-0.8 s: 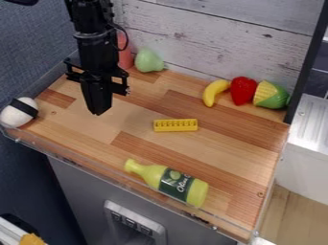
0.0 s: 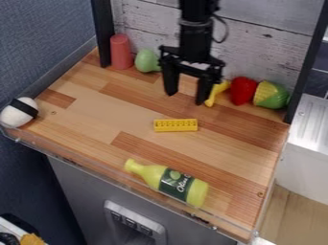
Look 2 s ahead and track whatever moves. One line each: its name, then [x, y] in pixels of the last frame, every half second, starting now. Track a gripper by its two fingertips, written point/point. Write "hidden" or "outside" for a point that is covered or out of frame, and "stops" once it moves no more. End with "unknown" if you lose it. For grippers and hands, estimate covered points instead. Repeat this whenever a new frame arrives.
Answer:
black robot gripper: [171, 95]/[199, 104] [202, 96]/[234, 106] [209, 109]/[241, 120] [216, 112]/[231, 117] [221, 114]/[225, 116]

